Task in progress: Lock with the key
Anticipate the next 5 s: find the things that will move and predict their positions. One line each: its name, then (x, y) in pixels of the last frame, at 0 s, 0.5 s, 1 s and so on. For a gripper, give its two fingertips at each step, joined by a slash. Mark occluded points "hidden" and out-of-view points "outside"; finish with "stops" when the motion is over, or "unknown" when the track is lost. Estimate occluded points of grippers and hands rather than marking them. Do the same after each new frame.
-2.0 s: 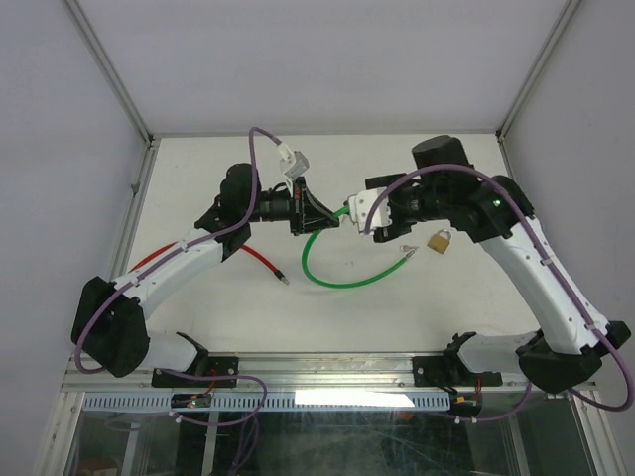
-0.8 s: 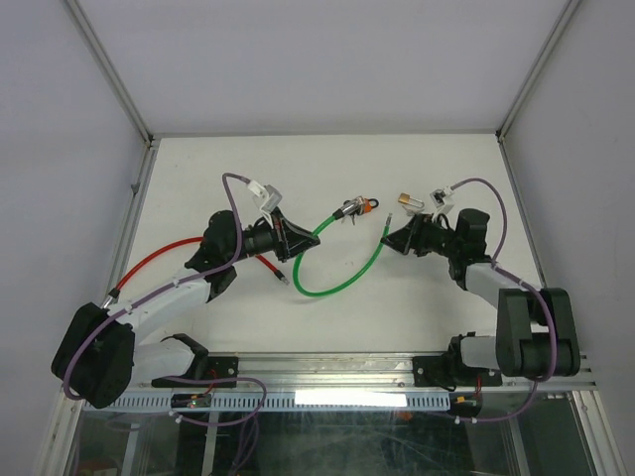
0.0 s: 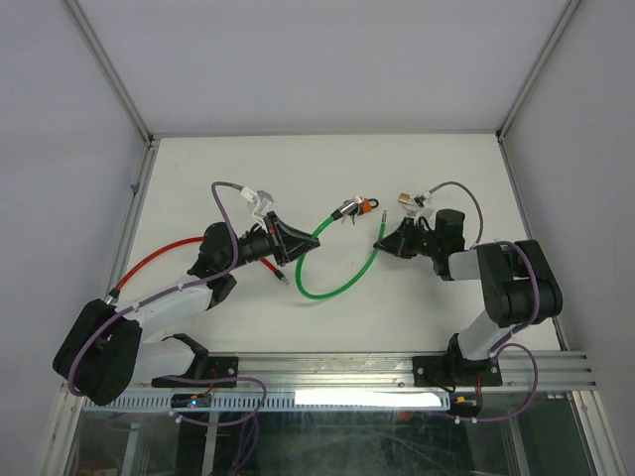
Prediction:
silver keys on a ring: (360, 201) (356, 187) (362, 186) (371, 193) (375, 197) (377, 200) (380, 204) (379, 200) stops
robot's left gripper: (318, 239)/(319, 240) (310, 222)/(310, 223) (318, 225)/(318, 225) (329, 231)/(329, 232) (329, 232)/(330, 233) (330, 233)/(330, 234) (332, 234)/(332, 235) (332, 233)/(333, 234) (328, 225)/(331, 228) (313, 221)/(321, 233) (312, 222)/(318, 238)
robot's right gripper: (375, 244)/(375, 244) (372, 224)/(372, 224) (364, 235)/(364, 234) stops

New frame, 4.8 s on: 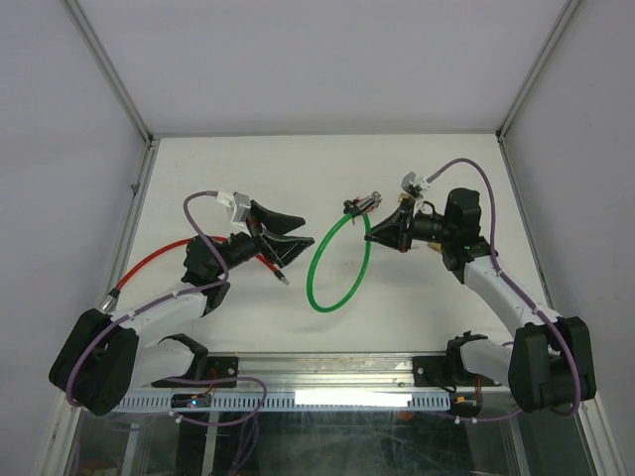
green cable lock: (340, 254) (343, 256) (345, 253) (347, 239) (351, 210) (352, 204) (351, 206) (341, 212) (340, 216) (341, 216) (341, 221)
silver keys on a ring: (377, 197) (376, 198) (379, 195) (386, 185) (400, 163) (404, 158) (402, 158) (393, 171) (395, 179) (398, 177) (394, 183)
robot's left gripper: (304, 219)/(313, 237) (338, 226)/(341, 244) (326, 220)/(332, 231) (277, 199)/(288, 212) (355, 213)/(372, 224) (376, 214)/(392, 222) (384, 208)/(387, 210) (376, 218)/(379, 221) (381, 222)/(383, 224) (385, 223)/(387, 226) (388, 219)/(390, 222)
robot's right gripper: (365, 234)/(365, 233) (364, 236)/(364, 236) (365, 237)/(365, 237) (374, 219)/(375, 219) (386, 189)/(386, 189) (387, 189)/(387, 188) (382, 193)/(382, 193) (379, 204)/(383, 199) (377, 210)/(381, 203) (379, 207)/(379, 206) (378, 212)/(378, 212)

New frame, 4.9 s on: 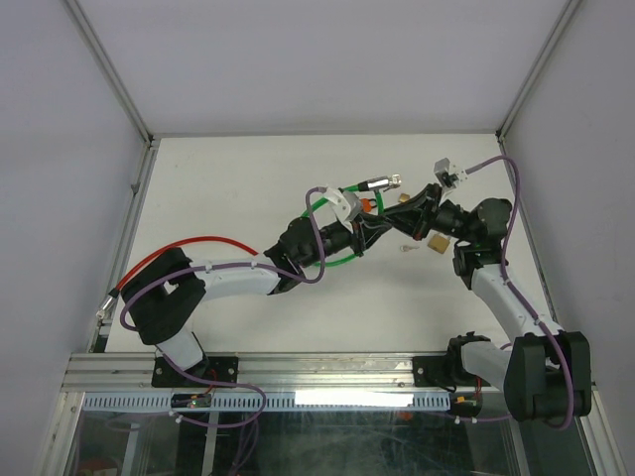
green cable lock: (342, 221) (331, 222) (324, 229) (325, 232) (326, 235) (326, 238) (326, 239) (329, 239) (334, 239) (324, 240) (321, 240)
silver keys on a ring: (396, 181) (382, 190) (379, 208) (380, 215) (381, 222) (384, 227) (383, 227) (389, 226) (394, 226) (380, 221) (376, 224)
robot's left gripper: (388, 219)/(390, 223) (373, 221)/(375, 224) (362, 232)/(364, 236) (364, 238)/(365, 242) (365, 243)/(367, 247) (365, 248)/(366, 251) (366, 252)/(367, 255) (365, 260)/(365, 263) (366, 266)/(365, 267) (356, 263)/(357, 265) (356, 261)/(357, 263)
robot's right gripper: (378, 212)/(378, 212) (382, 221)/(384, 211) (388, 226)/(390, 209) (388, 218)/(390, 208) (388, 215)/(389, 208) (382, 218)/(383, 214) (381, 219)/(381, 219) (386, 218)/(386, 218) (396, 232)/(396, 221) (394, 236)/(399, 213) (381, 222)/(385, 211)

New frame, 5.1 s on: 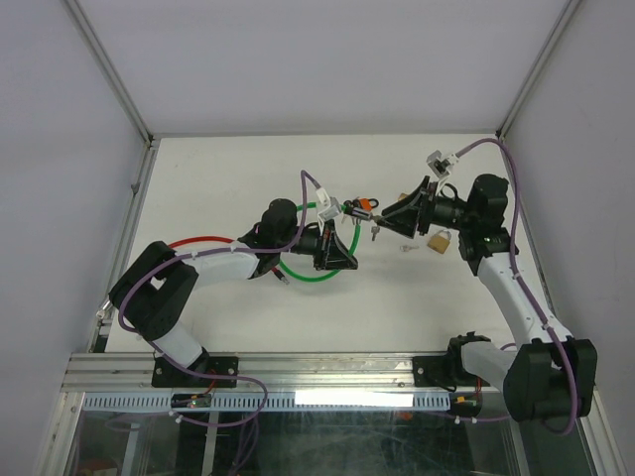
silver keys on a ring: (376, 226) (377, 224) (376, 225) (373, 226) (375, 220) (373, 216) (368, 211) (373, 215) stops
robot's right gripper: (378, 220)/(382, 211) (373, 220)/(375, 217) (374, 216)/(374, 216) (372, 224)/(372, 224) (383, 221)/(383, 221) (387, 228)/(387, 228) (382, 220)/(390, 203) (377, 215)/(380, 209) (374, 213)/(376, 210) stops

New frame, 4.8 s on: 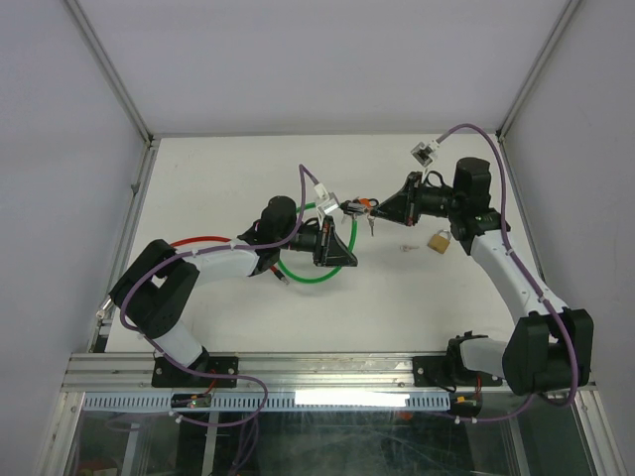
green cable lock: (319, 241) (319, 242) (318, 244) (316, 236) (306, 241) (300, 239) (290, 226) (276, 204) (266, 202) stops
silver keys on a ring: (371, 220) (371, 217) (368, 217) (370, 216) (362, 225) (369, 236) (369, 246) (351, 246) (329, 233) (317, 228) (309, 231)
robot's left gripper: (357, 261)/(358, 262) (357, 261)/(357, 263) (356, 262)/(357, 264) (351, 255)/(351, 257) (343, 257)/(344, 259) (336, 252)/(337, 254) (340, 234)/(341, 234) (308, 200)/(310, 199) (289, 188)/(294, 185) (253, 182)/(272, 175) (231, 229)/(255, 220)
robot's right gripper: (371, 211)/(371, 211) (372, 210)/(372, 210) (369, 210)/(369, 210) (374, 210)/(374, 210) (368, 220)/(368, 220) (377, 222)/(377, 222) (376, 241)/(376, 241) (348, 241)/(348, 241) (324, 224)/(324, 224) (322, 225)/(322, 225) (311, 229)/(312, 229)

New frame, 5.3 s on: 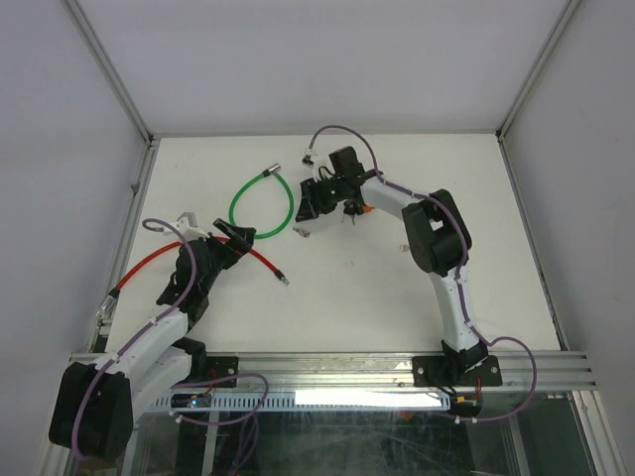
red cable lock: (190, 264) (190, 264) (190, 264) (189, 265) (187, 266) (187, 265) (198, 252) (221, 244) (232, 240) (237, 237) (240, 236)
robot's left gripper: (231, 245)/(252, 228) (234, 257)/(252, 235) (242, 257)/(268, 235) (245, 259)/(258, 249) (250, 258)/(253, 255) (250, 255)/(254, 253) (263, 247)/(267, 245) (283, 243)/(287, 241) (296, 240)/(300, 238) (303, 242)/(307, 240) (305, 239)/(309, 237)
robot's right gripper: (298, 219)/(307, 214) (328, 213)/(337, 185) (358, 234)/(364, 208) (358, 236)/(362, 210) (358, 236)/(362, 210) (357, 237)/(360, 211) (349, 245)/(350, 222) (338, 254)/(339, 235) (323, 257)/(329, 249) (310, 256)/(316, 255) (305, 257)/(309, 258)

